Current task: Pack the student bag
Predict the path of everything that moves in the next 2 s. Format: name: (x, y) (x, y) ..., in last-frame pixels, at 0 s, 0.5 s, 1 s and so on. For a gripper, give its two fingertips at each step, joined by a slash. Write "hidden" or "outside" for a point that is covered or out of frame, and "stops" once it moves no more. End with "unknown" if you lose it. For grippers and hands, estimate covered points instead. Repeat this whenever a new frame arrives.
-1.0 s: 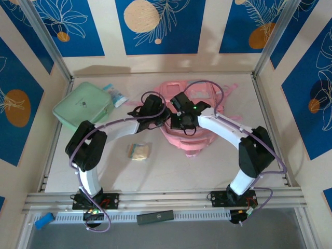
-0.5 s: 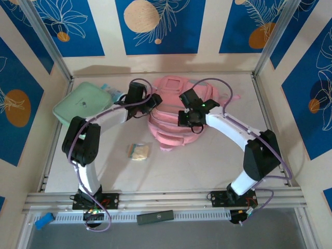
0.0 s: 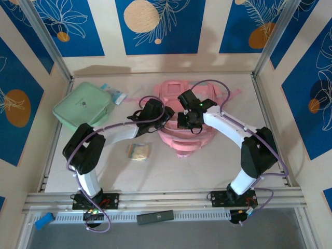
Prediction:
pink backpack: (187, 115) (186, 113) (181, 108) stops
robot's left gripper: (167, 120)/(173, 114) (163, 113)/(164, 113) (154, 104)/(154, 104) (126, 108)/(142, 106) (95, 127)/(113, 127)
robot's right gripper: (185, 125)/(185, 125) (192, 127)/(192, 127) (198, 117)/(198, 117) (209, 114)/(226, 114) (209, 117)/(225, 117)

